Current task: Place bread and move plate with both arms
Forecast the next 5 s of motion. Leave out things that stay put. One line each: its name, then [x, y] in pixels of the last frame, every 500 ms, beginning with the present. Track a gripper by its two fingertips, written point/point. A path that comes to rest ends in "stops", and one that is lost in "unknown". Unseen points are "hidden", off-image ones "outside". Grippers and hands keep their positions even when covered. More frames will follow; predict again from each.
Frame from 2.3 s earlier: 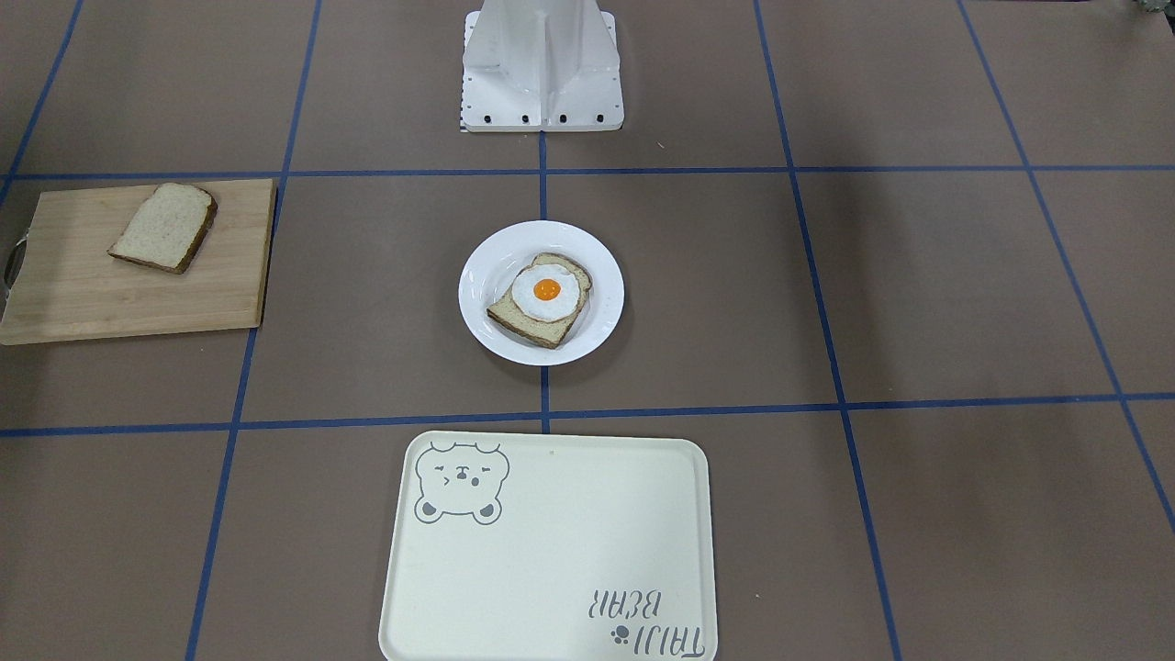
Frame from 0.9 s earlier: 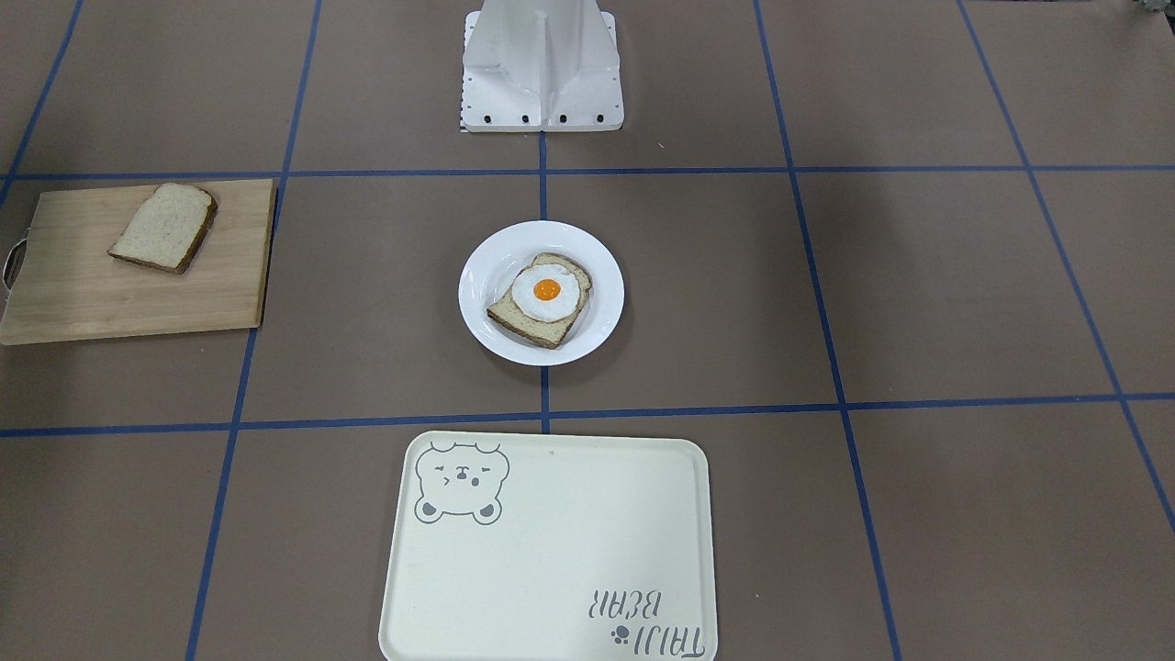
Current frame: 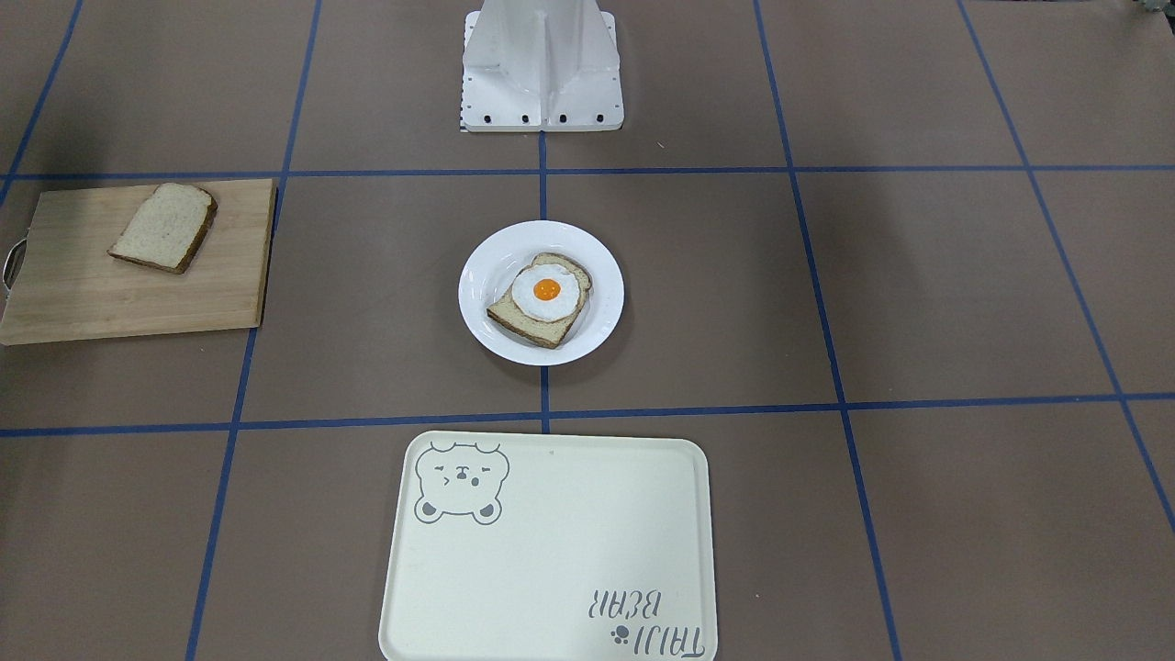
plain bread slice: [165, 228] [165, 228] [165, 228] [165, 228] [165, 228] [172, 222] [179, 216] [180, 210] [166, 207] [209, 220] [280, 243]
robot's right gripper: outside [43, 245]/outside [118, 233]/[67, 239] [140, 242]/[99, 246] [143, 248]/[104, 250] [135, 250]/[129, 250] [140, 248]/[138, 248] [136, 238]/[135, 238] [121, 231]/[121, 231] [128, 231]/[127, 231] [211, 266]/[211, 266]

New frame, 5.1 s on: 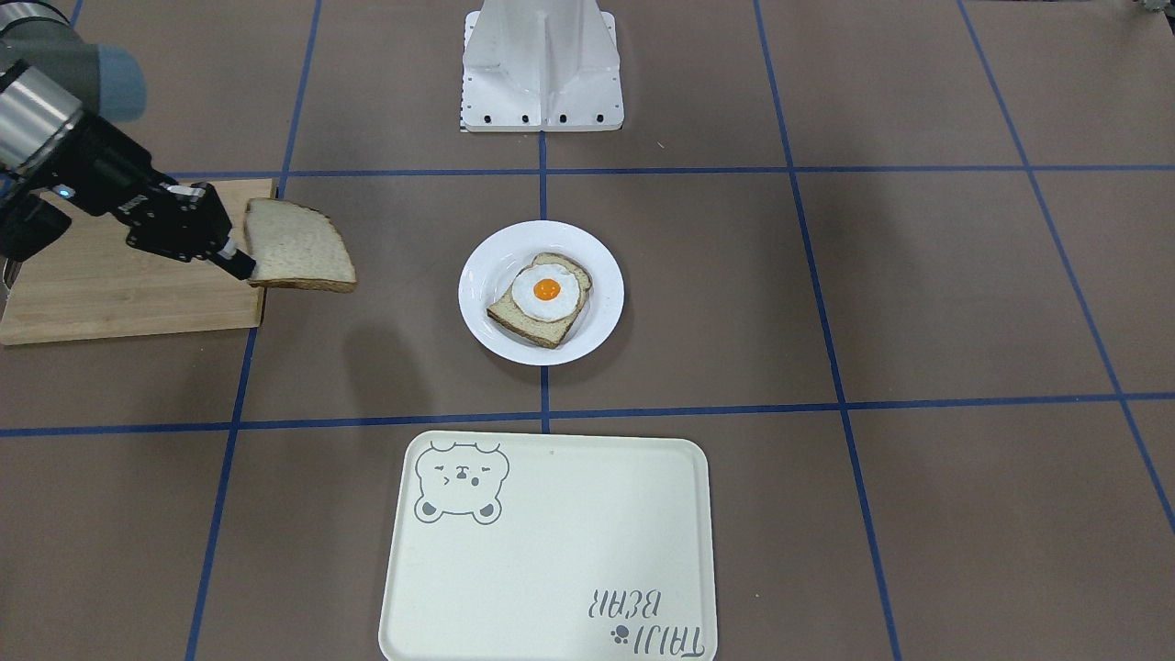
plain bread slice: [296, 248] [435, 250] [557, 253] [545, 267] [534, 280] [526, 288] stops
robot's left gripper: outside outside outside outside outside outside outside [1073, 316]/[1009, 292] [836, 307]/[785, 287] [746, 323]/[705, 306] [651, 300]/[623, 285]
robot's right gripper: [248, 272]/[247, 272] [446, 277]/[445, 277] [521, 260]/[521, 260] [511, 279]/[511, 279] [489, 294]/[488, 294] [464, 308]/[436, 302] [324, 337]/[242, 330] [7, 343]/outside outside outside outside

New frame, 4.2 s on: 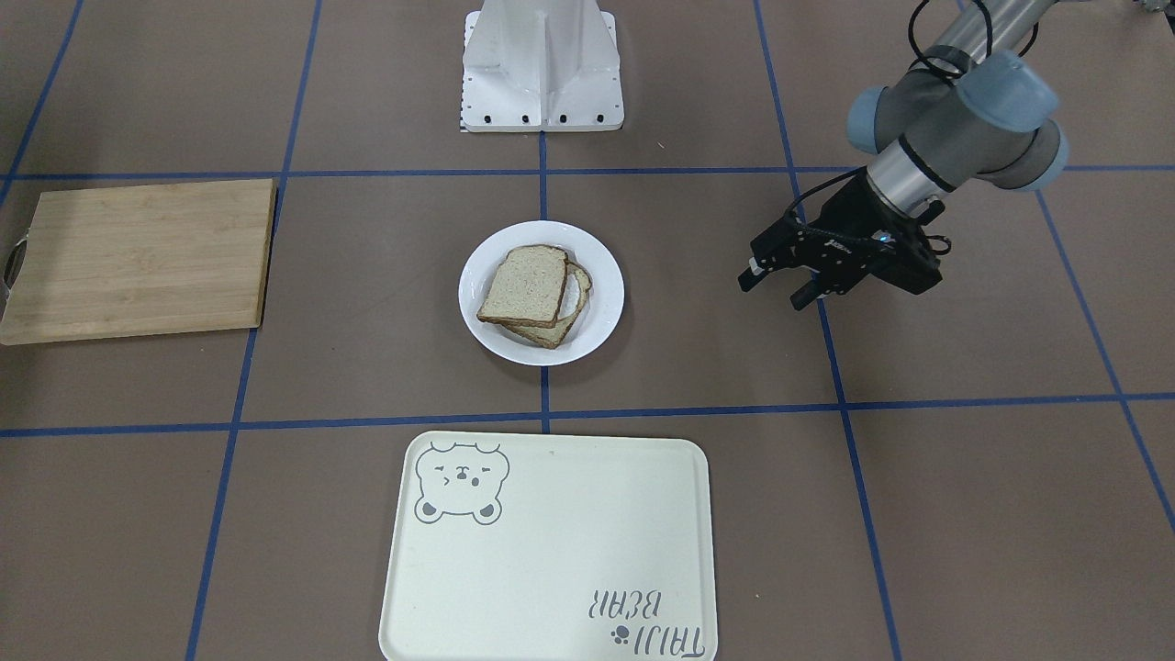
plain bread slice: [525, 286] [524, 286] [524, 286] [523, 286] [523, 286] [514, 281] [504, 276] [498, 291] [500, 340] [519, 462] [530, 530]
white round plate: [542, 292] [540, 292] [539, 292] [538, 292] [538, 292] [532, 287] [526, 282] [522, 295] [523, 342] [540, 459] [550, 522]
bread slice with fried egg: [542, 299] [541, 299] [540, 299] [540, 299] [540, 299] [533, 294] [526, 289] [522, 302] [525, 347] [543, 459] [553, 520]
robot's left gripper: [793, 307]/[745, 289] [716, 323]/[678, 308] [629, 287]/[609, 276] [614, 275]/[599, 267] [603, 281]/[589, 273] [588, 279]/[577, 273] [578, 270]/[574, 268] [564, 263]/[562, 262] [572, 303]/[571, 302] [581, 410]/[580, 411] [583, 476]/[581, 477]

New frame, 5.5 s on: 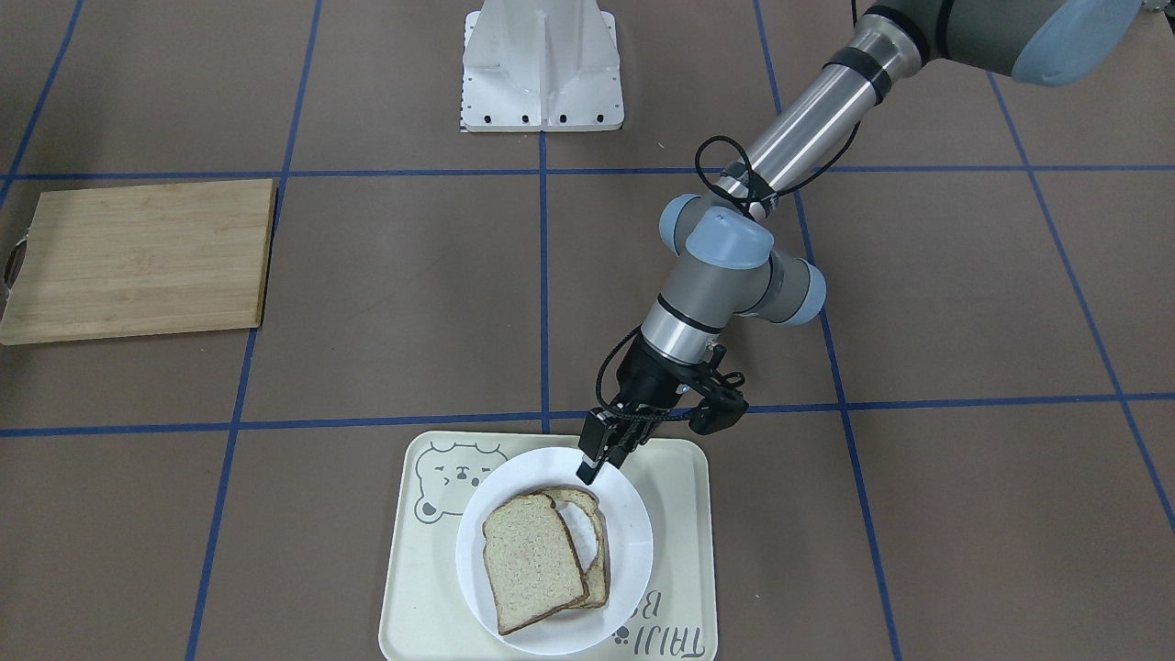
robot's left gripper: [604, 476]/[585, 483] [676, 415]/[627, 421] [867, 387]/[797, 378] outside/[1092, 345] outside outside outside outside outside outside outside

